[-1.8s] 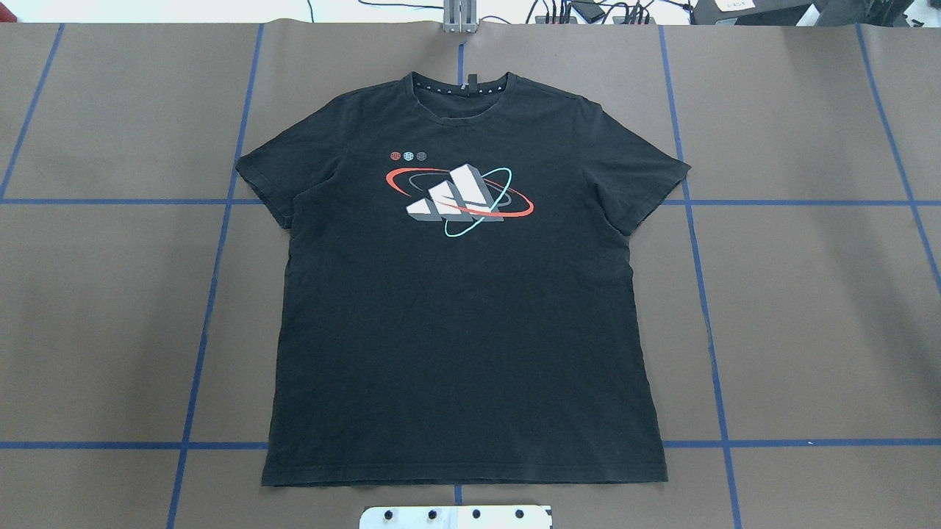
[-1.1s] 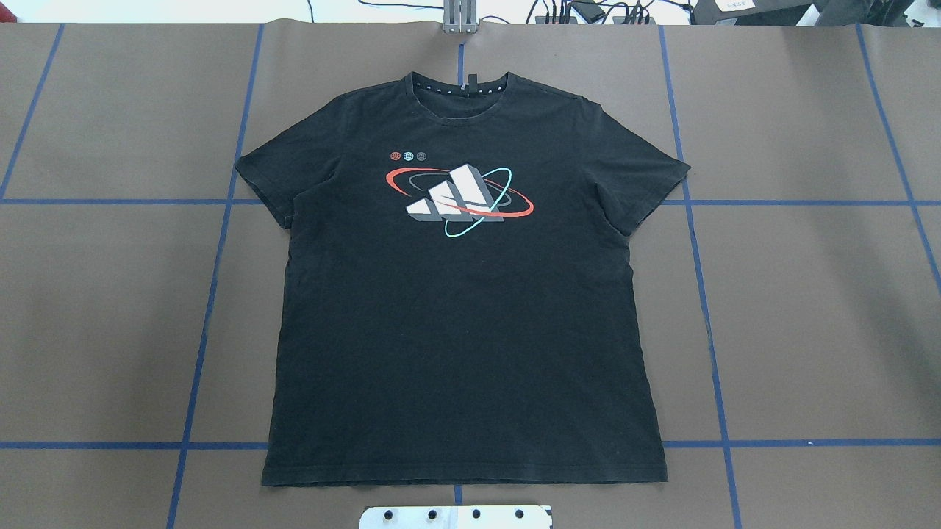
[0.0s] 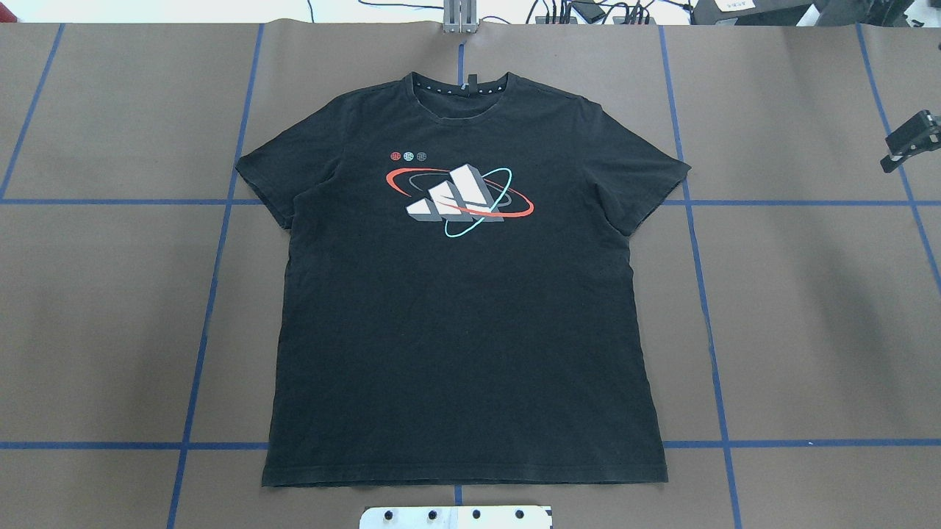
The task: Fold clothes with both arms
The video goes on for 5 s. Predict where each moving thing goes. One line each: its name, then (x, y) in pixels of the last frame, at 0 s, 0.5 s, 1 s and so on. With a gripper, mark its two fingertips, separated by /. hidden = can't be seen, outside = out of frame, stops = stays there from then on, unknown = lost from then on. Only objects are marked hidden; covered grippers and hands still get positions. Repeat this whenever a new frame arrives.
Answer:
robot's left gripper: outside outside outside outside outside outside outside outside outside outside outside/(12, 128)
robot's right gripper: (887, 170)/outside (790, 150)/(839, 142) (698, 145)/(746, 147) (679, 154)/(723, 162) (665, 165)/(708, 174) (670, 170)/(693, 177) (682, 154)/(683, 155) (605, 141)/(605, 141) (515, 150)/(516, 150) (500, 147)/(511, 153) (477, 127)/(522, 151)

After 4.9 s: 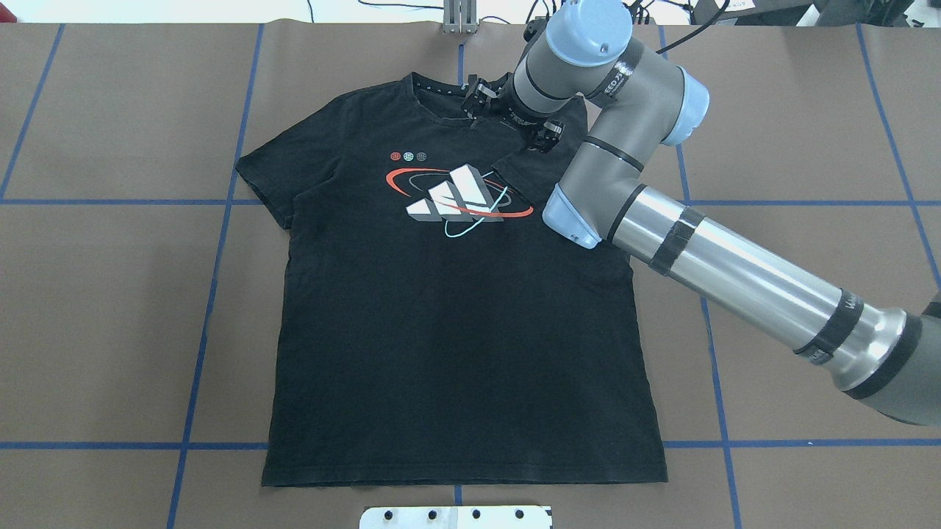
robot's left gripper: outside (148, 134)/(191, 136) (218, 139)/(256, 140) (225, 149)/(254, 151) (231, 158)/(257, 160) (236, 162)/(250, 163) (247, 154)/(247, 154) (276, 128)/(276, 128) (333, 124)/(333, 124) (355, 133)/(355, 133) (363, 133)/(363, 133)
robot's right gripper: (477, 128)/(519, 151) (509, 142)/(559, 168) (521, 138)/(571, 164) (519, 144)/(568, 169) (517, 147)/(567, 172) (517, 148)/(567, 172) (519, 147)/(568, 171) (527, 137)/(576, 163) stops

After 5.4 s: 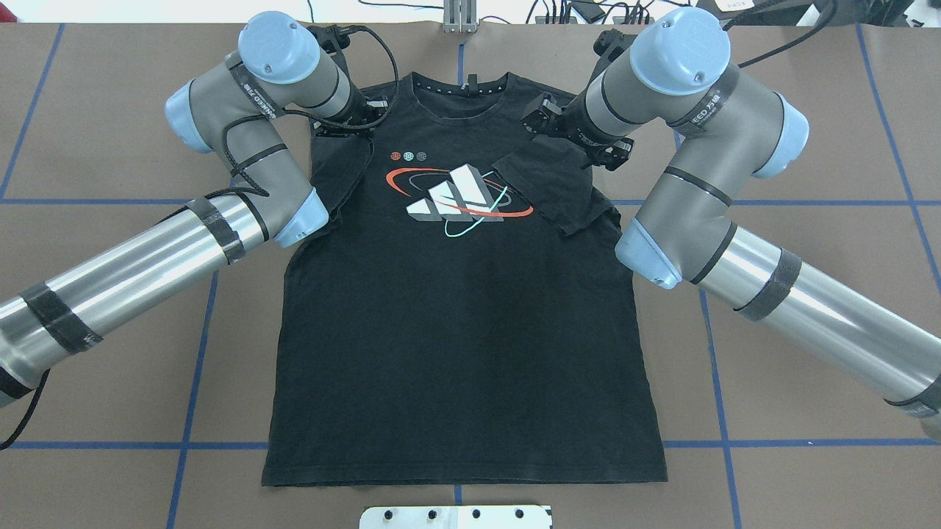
robot's left gripper: (368, 134)/(369, 133) (358, 132)/(397, 121) (300, 168)/(349, 153) (287, 176)/(335, 157) (286, 162)/(335, 144) (280, 150)/(329, 133) (279, 139)/(329, 123) stops
robot's right gripper: (533, 139)/(582, 164) (554, 149)/(603, 176) (598, 223)/(645, 258) (642, 362)/(692, 401) (646, 446)/(692, 485) (649, 472)/(697, 509) (645, 478)/(692, 514) (649, 475)/(694, 508) (650, 474)/(691, 504) (648, 476)/(683, 502) (652, 478)/(677, 497)

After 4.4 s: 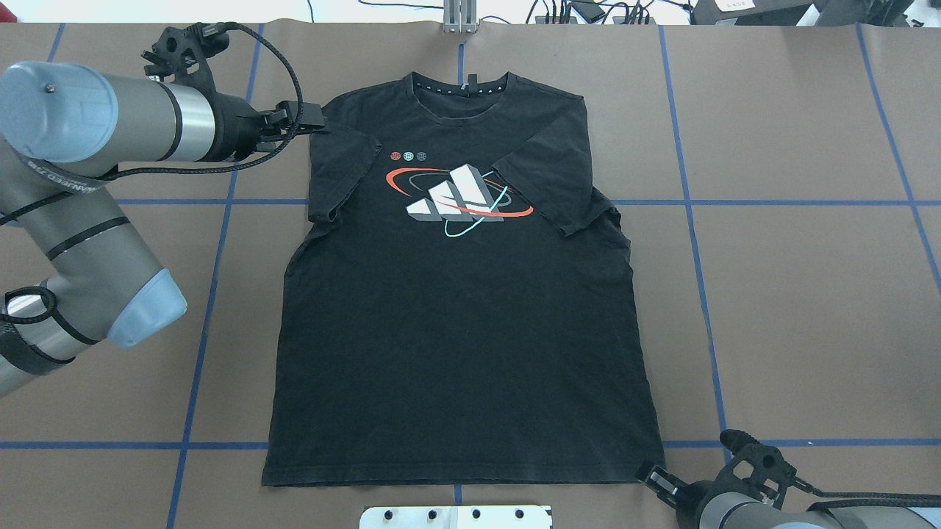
robot's left gripper: (276, 143)/(327, 127) (277, 143)/(327, 127) (278, 142)/(328, 126) (266, 182)/(314, 161) (238, 318)/(287, 292) (248, 425)/(299, 400) (253, 470)/(299, 449) (255, 477)/(295, 459) (259, 482)/(293, 466) (258, 484)/(293, 468) (262, 488)/(290, 475)
robot's right gripper: (647, 476)/(684, 503) (650, 477)/(679, 499) (659, 483)/(664, 487) (654, 477)/(654, 477) (650, 476)/(650, 476) (648, 473)/(648, 473) (650, 463)/(650, 463) (649, 461)/(649, 461) stops

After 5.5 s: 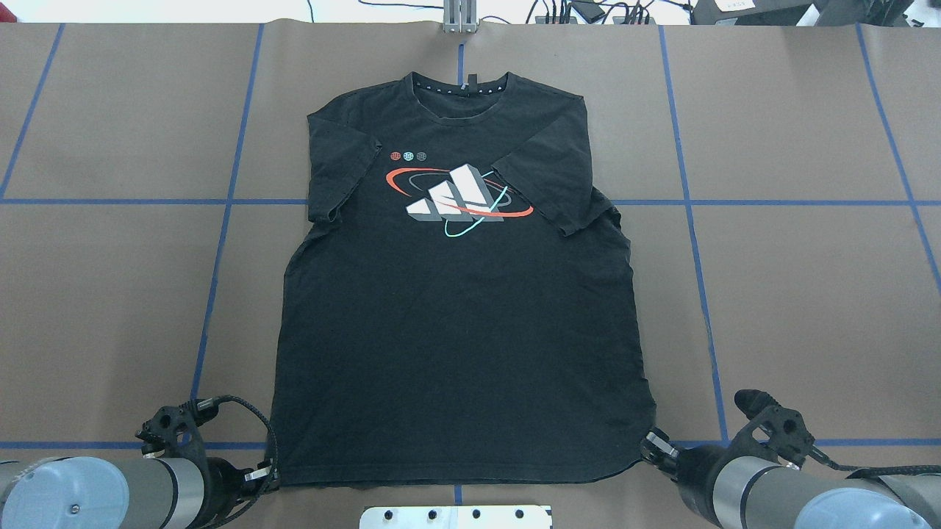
black printed T-shirt: (459, 289) (457, 294) (456, 291) (453, 235) (452, 219) (450, 204) (445, 194) (443, 185) (442, 178) stops
robot's left gripper: (274, 484)/(275, 483) (275, 493)/(277, 492) (286, 433)/(288, 432) (274, 296)/(275, 295) (239, 230)/(240, 230) (232, 216)/(233, 216) (243, 175)/(244, 174) (252, 128)/(253, 128) (265, 108)/(266, 108) (267, 103)/(269, 102) (261, 103)/(279, 97)
robot's right gripper: (648, 454)/(648, 454) (650, 452)/(650, 452) (656, 433)/(656, 433) (622, 331)/(622, 331) (630, 208)/(630, 208) (665, 146)/(665, 146) (638, 126)/(638, 126) (633, 121)/(633, 121) (622, 115)/(622, 115) (614, 116)/(614, 116) (607, 106)/(607, 107)

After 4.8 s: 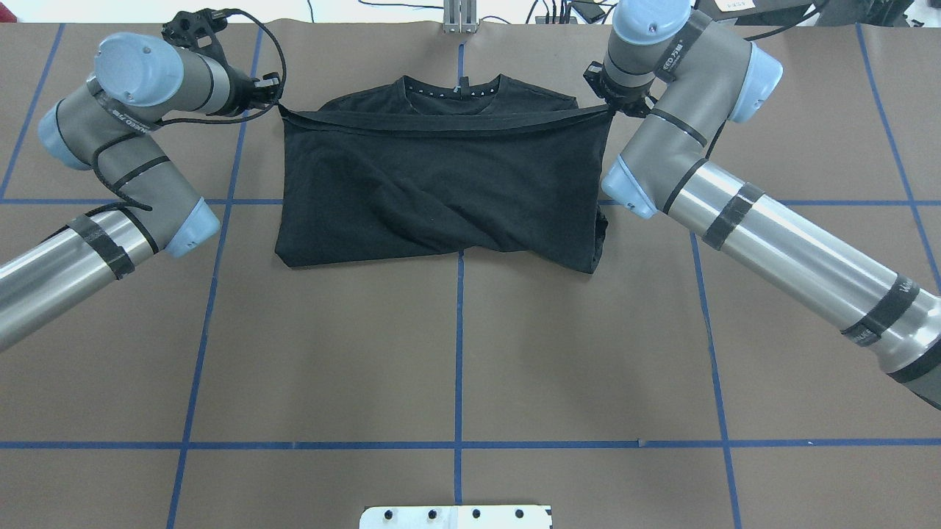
black printed T-shirt: (444, 176) (444, 176) (444, 176) (444, 176) (444, 176) (444, 176) (444, 176) (444, 176) (448, 182) (491, 222) (532, 294)
robot's left gripper: (264, 103)/(275, 99) (262, 102)/(281, 95) (261, 101)/(280, 95) (257, 102)/(277, 96) (258, 101)/(277, 95) (258, 101)/(278, 95) (259, 101)/(278, 95) (259, 101)/(278, 94) (259, 101)/(278, 94) (264, 97)/(284, 90) (274, 113)/(294, 106)
robot's right gripper: (614, 112)/(614, 112) (589, 96)/(605, 108) (576, 167)/(604, 192) (586, 222)/(617, 247) (578, 240)/(606, 263) (579, 251)/(601, 269) (590, 259)/(595, 264) (591, 260)/(591, 260) (609, 272)/(609, 272) (662, 323)/(662, 323) (668, 472)/(668, 472)

